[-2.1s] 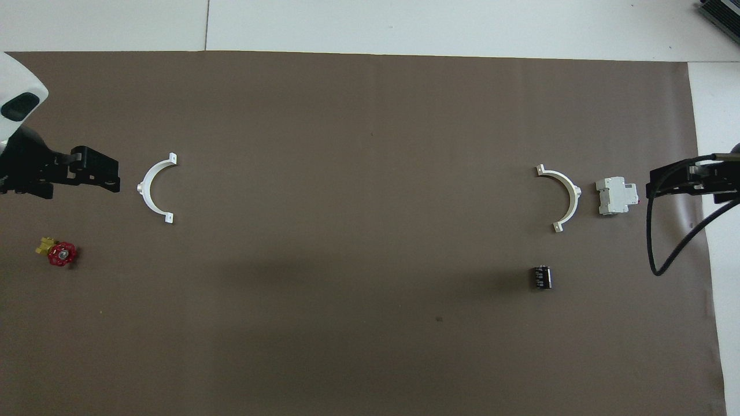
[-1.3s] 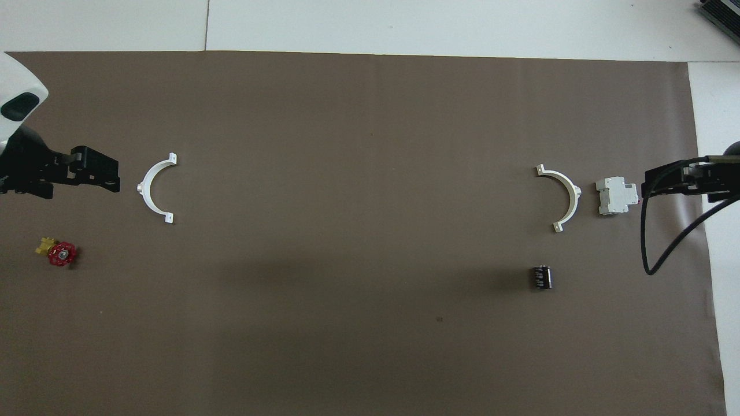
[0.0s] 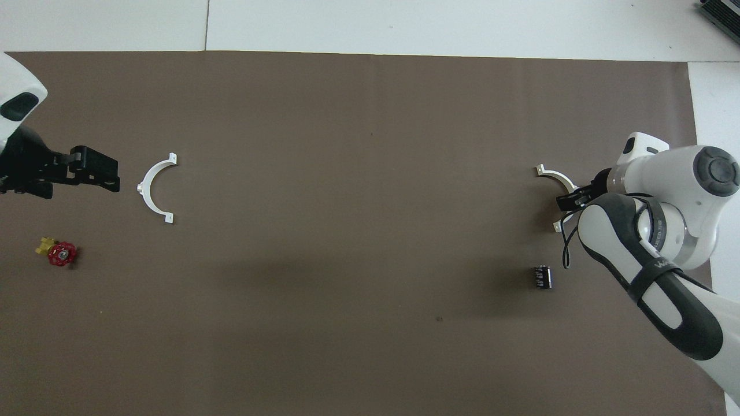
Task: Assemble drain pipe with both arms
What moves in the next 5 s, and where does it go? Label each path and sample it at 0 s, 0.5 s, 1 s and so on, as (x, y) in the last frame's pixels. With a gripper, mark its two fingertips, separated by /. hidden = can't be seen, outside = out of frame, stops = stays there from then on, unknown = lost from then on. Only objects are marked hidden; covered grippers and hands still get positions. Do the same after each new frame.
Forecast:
white half-ring pipe clamp: (561, 198) (561, 198) (552, 191) (502, 177) (408, 187) (383, 197) (379, 202) stops
robot's left gripper: (109, 182)/(44, 189) (109, 182)/(44, 189) (109, 182)/(44, 189) (109, 182)/(44, 189) (109, 182)/(44, 189) (109, 182)/(44, 189) (109, 182)/(44, 189) (108, 176)/(44, 183) (152, 170)/(105, 179) (165, 193)/(124, 202) (169, 195)/(131, 204)
robot's right gripper: (593, 184)/(562, 199) (582, 189)/(566, 197) (564, 176)/(555, 178) (480, 178)/(471, 178) (402, 195)/(394, 194) (398, 199)/(390, 200) (400, 200)/(387, 201) (446, 182)/(405, 180) (569, 177)/(521, 173) (654, 203)/(603, 200) (709, 201)/(653, 199)

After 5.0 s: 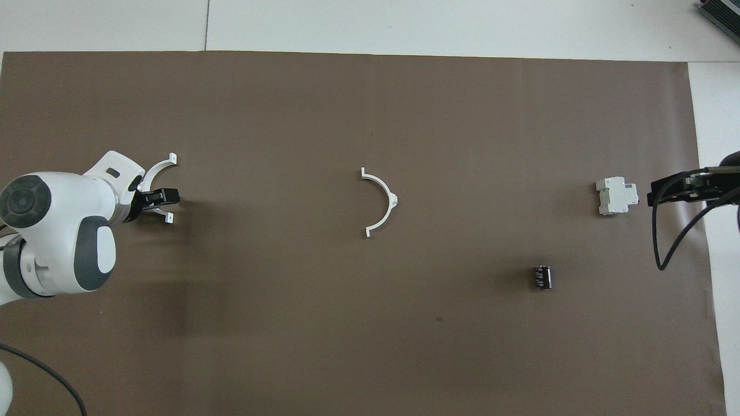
white half-ring pipe clamp: (157, 187) (157, 187) (234, 184) (315, 194) (333, 199) (333, 197) (341, 201) (346, 203) stops
robot's left gripper: (169, 195)/(131, 204) (156, 197)/(148, 199) (214, 186)/(211, 187) (310, 202)/(307, 203) (326, 209)/(323, 211) (328, 206)/(325, 208) (331, 210)/(329, 212) (342, 220)/(340, 222) stops
robot's right gripper: (709, 201)/(654, 200) (660, 200)/(602, 196) (731, 208)/(664, 203) (722, 206)/(656, 202) stops

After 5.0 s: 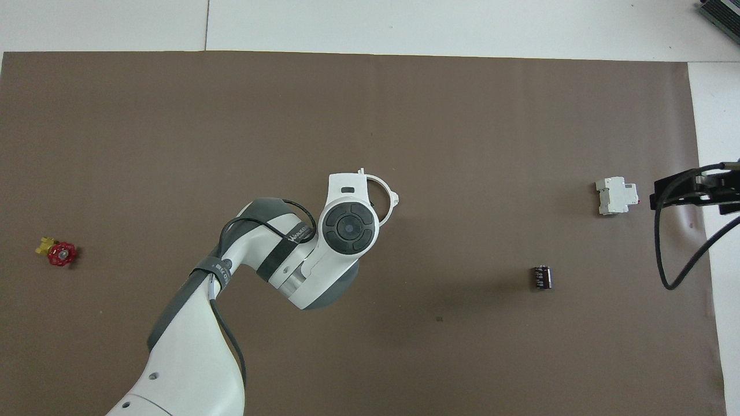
robot's left gripper: (347, 217)/(345, 220) (348, 216)/(346, 218) (358, 205)/(340, 224) (313, 180)/(279, 211) (146, 202)/(83, 214) (83, 219)/(21, 213) (80, 191)/(12, 182) (115, 199)/(50, 188) (118, 193)/(53, 184) (119, 198)/(53, 191) (122, 204)/(55, 197)

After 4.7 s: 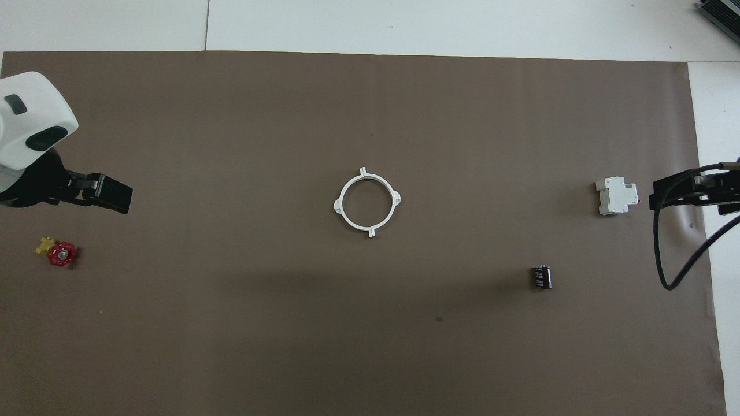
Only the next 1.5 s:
robot's left gripper: (119, 203)/(52, 196) (121, 204)/(54, 197) (125, 195)/(59, 189) (130, 183)/(65, 177)

